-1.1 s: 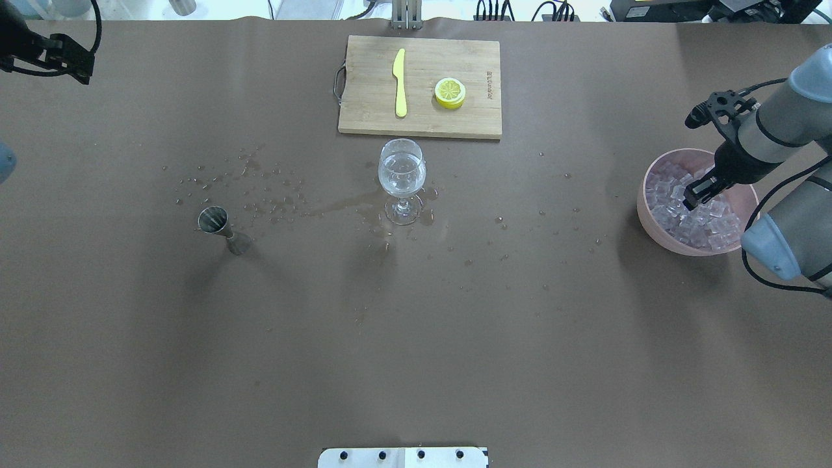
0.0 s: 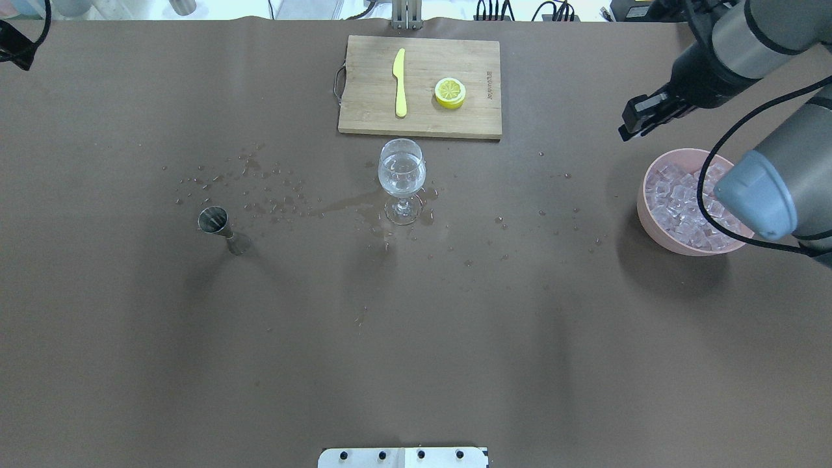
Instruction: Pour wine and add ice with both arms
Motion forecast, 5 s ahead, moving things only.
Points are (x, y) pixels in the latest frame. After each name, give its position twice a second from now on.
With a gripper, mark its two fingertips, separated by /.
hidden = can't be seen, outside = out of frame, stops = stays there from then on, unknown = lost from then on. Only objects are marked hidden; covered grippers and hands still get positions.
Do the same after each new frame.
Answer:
clear ice cube: (637, 135) (548, 137) (467, 142) (405, 147) (397, 152) (396, 158) (399, 163) (401, 169) stops
robot's left gripper: outside/(24, 63) outside outside outside outside outside outside outside outside outside outside
robot's right gripper: (624, 137)/(638, 133) (536, 137)/(551, 135) (445, 142)/(461, 142) (400, 143)/(416, 143) (394, 150)/(413, 150) (376, 139)/(432, 142) (506, 101)/(563, 108) (712, 90)/(767, 86) outside outside outside

